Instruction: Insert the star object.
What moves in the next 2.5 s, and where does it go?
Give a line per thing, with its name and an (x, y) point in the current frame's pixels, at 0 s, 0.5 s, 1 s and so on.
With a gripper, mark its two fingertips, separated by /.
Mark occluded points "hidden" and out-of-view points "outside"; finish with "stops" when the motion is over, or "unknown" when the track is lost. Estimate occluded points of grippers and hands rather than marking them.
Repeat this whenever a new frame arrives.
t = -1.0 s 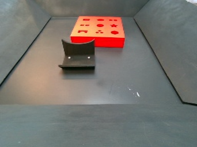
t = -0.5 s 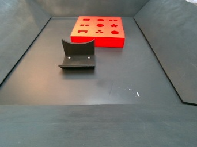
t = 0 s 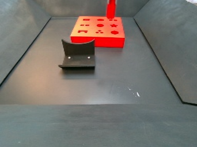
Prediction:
red star peg: (111, 8) (112, 9) (113, 12) (113, 16) (113, 19) (110, 23)
gripper: (108, 3)/(116, 4) (109, 6)/(117, 6) (110, 10)/(117, 10) (110, 15)/(118, 15) (109, 19)/(116, 19) (106, 23)/(113, 23)

